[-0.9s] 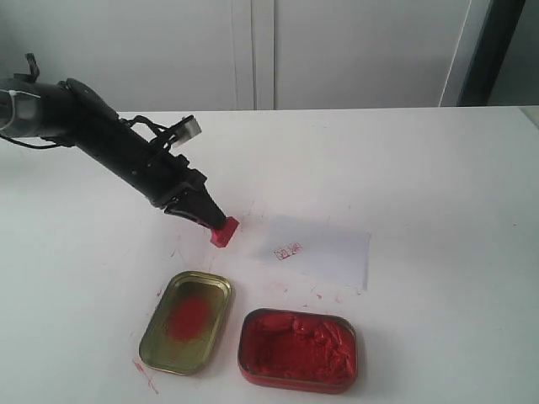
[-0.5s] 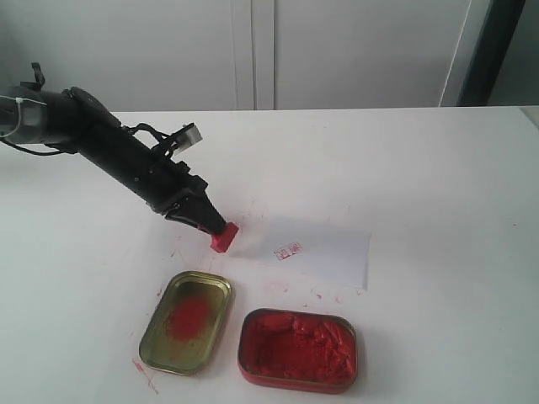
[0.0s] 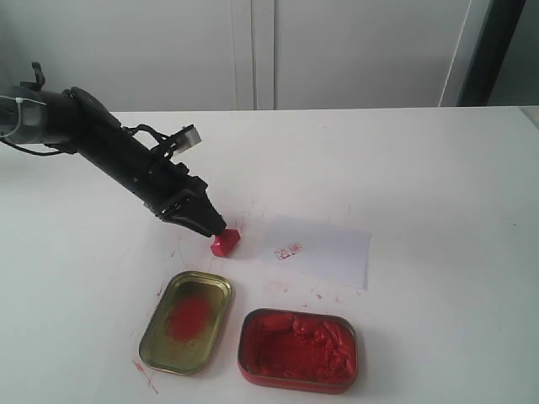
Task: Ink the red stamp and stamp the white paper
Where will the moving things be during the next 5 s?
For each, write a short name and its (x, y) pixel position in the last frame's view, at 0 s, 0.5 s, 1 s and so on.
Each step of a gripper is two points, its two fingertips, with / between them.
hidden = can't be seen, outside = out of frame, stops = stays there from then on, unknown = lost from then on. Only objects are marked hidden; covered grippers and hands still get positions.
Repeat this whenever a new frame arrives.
robot's left gripper: (213, 235)/(226, 232) (200, 225)/(218, 223) (198, 224)/(200, 224) (180, 212)/(182, 212) (132, 210)/(134, 211) (104, 205)/(107, 206) (31, 206)/(35, 206) outside outside outside outside

